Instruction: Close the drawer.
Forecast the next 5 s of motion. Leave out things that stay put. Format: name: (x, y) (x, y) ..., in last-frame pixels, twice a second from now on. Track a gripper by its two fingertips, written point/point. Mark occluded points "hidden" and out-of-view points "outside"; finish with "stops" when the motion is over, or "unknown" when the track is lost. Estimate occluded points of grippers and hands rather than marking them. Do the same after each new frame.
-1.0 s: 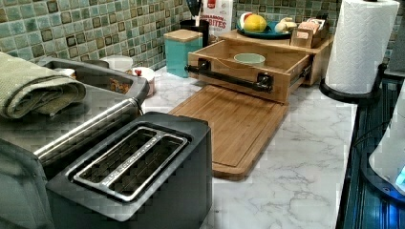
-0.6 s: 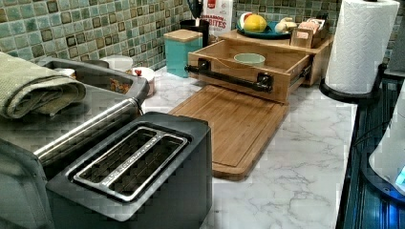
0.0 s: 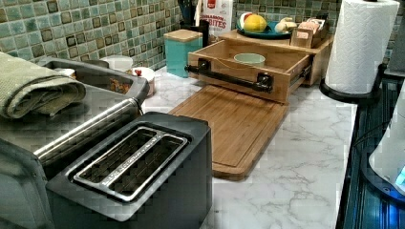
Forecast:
wooden drawer with black handle: (249, 68) (249, 68) (249, 68) (249, 68) (249, 68) (249, 68) (252, 67) (259, 63) (268, 57) (273, 54) (273, 54)
black robot gripper: (188, 22)/(196, 18) (201, 51)/(206, 50) (210, 82)/(214, 80) (216, 92)/(220, 91) (207, 90)/(211, 90) (212, 92)/(216, 92) (221, 88)/(225, 87) (229, 83)/(233, 83) (241, 74)/(245, 74) (247, 68)/(252, 68) (247, 68)/(252, 68)

